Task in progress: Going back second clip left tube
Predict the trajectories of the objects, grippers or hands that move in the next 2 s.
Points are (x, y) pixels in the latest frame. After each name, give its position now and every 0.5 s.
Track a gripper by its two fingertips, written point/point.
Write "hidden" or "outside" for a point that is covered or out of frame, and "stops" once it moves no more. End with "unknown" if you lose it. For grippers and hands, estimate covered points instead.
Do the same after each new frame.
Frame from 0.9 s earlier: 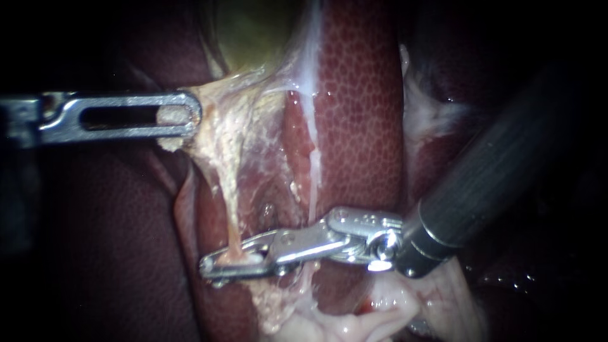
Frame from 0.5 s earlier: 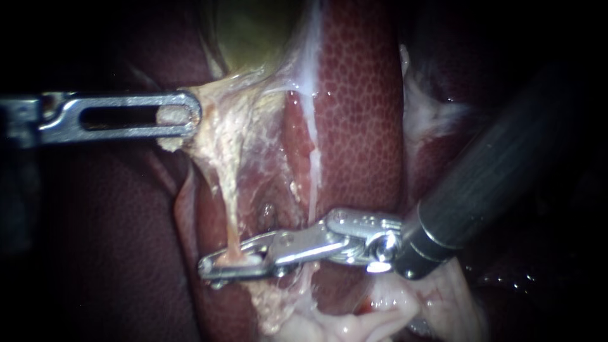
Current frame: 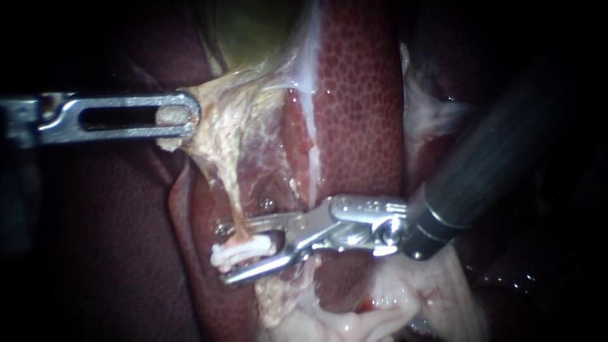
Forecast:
white surgical clip: (243, 253) (243, 259) (244, 259) (249, 259) (266, 258)
yellowish duct tissue: (227, 145) (226, 150) (226, 150) (233, 152) (251, 160)
left gripper: (199, 110)/(195, 122) (197, 111)/(192, 123) (196, 111)/(192, 122) (205, 113)/(200, 124) (228, 124)/(223, 135)
right gripper: (217, 230)/(224, 279) (267, 209)/(280, 258) (338, 169)/(346, 228) (361, 156)/(371, 219) (360, 159)/(370, 220)

